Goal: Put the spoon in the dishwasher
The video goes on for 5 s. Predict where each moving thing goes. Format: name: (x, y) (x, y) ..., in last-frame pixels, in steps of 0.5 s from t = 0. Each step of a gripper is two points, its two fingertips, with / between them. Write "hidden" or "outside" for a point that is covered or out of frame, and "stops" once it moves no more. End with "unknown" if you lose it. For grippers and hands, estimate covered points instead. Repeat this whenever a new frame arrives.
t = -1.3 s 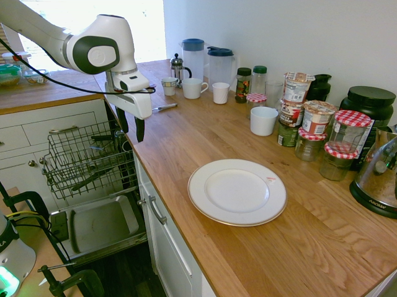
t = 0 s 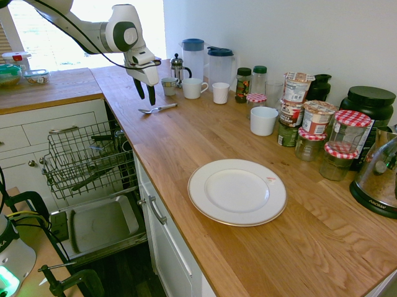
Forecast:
metal spoon: (158, 109) (158, 109) (158, 109) (158, 109) (158, 109) (157, 109) (157, 109) (149, 97) (118, 93) (88, 116) (87, 136)
gripper: (154, 104)/(145, 99) (157, 109)/(149, 104) (159, 110)/(151, 105) (159, 112)/(151, 107) (159, 113)/(152, 107) (159, 112)/(155, 109) (156, 110)/(155, 109) (147, 98)/(147, 98) (117, 94)/(117, 94) (85, 116)/(85, 116) (81, 141)/(81, 140)

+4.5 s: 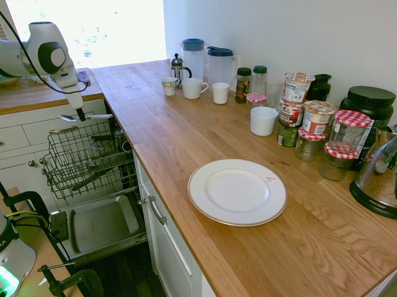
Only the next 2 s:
metal spoon: (86, 118) (88, 138) (89, 152) (91, 158) (92, 165)
gripper: (83, 119)/(83, 119) (81, 142)/(81, 142) (89, 155)/(89, 155) (89, 166)/(89, 166) (91, 168)/(91, 167)

